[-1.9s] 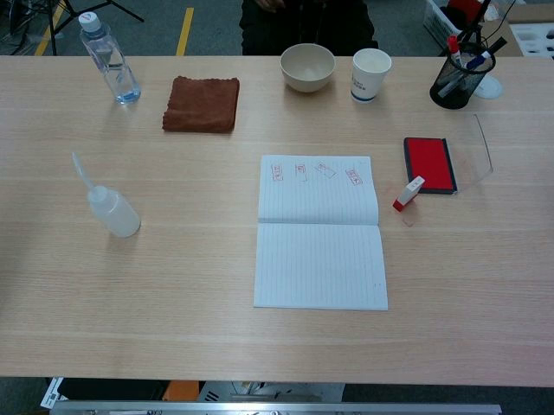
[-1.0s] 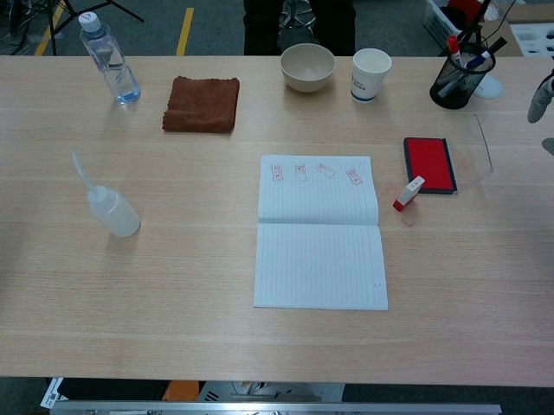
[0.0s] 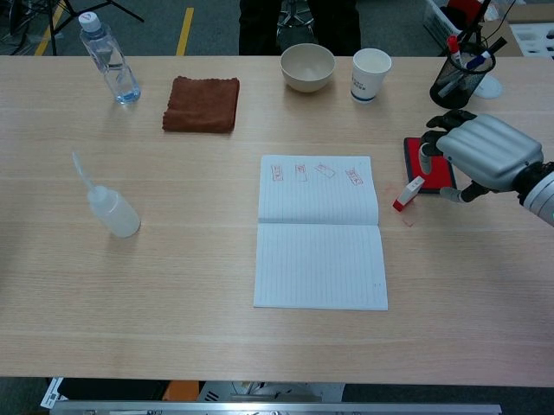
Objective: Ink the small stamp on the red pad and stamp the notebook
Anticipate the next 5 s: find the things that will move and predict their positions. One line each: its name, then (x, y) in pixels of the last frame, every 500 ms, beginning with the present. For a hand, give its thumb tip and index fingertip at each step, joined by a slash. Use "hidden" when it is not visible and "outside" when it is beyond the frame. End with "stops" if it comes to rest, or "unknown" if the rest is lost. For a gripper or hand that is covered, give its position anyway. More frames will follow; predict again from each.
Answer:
small white and red stamp: (409, 194) (409, 194) (409, 194) (408, 194) (419, 177) (445, 160) (439, 164) stops
five-fingered robot hand: (442, 192)/(426, 172) (425, 195)/(409, 176) (417, 196)/(403, 178) (414, 194)/(406, 181) (425, 179)/(420, 169) (450, 162)/(446, 150) (444, 166)/(441, 155) (442, 170)/(439, 158) (443, 169)/(440, 157) stops

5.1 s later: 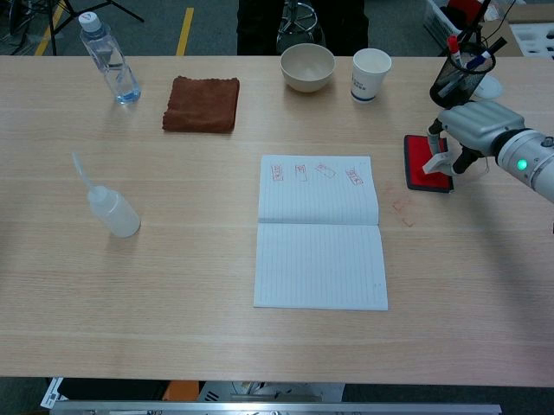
small white and red stamp: (435, 164) (410, 158) (357, 180) (345, 186) (342, 189) (342, 189) (346, 187) (364, 173) (392, 182) (413, 206) (419, 211)
five-fingered robot hand: (439, 167)/(436, 155) (415, 160)/(411, 147) (363, 180)/(358, 168) (351, 186)/(345, 174) (345, 189)/(342, 178) (344, 190)/(340, 179) (348, 188)/(344, 177) (368, 174)/(364, 162) (398, 185)/(392, 172) (418, 208)/(413, 196) (424, 213)/(418, 200)

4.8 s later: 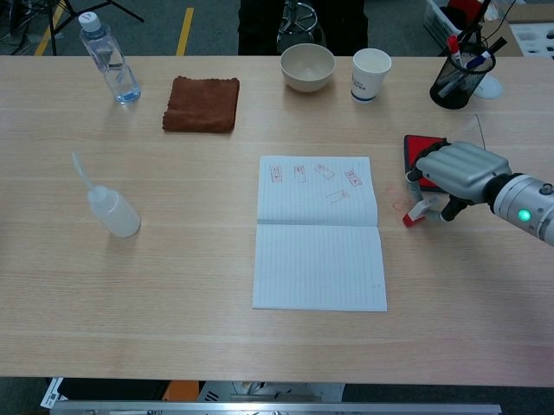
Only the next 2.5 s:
five-fingered robot hand: (425, 214)/(420, 201) (422, 211)/(416, 197) (422, 207)/(414, 194) (427, 202)/(415, 187) (453, 169)/(440, 153) outside

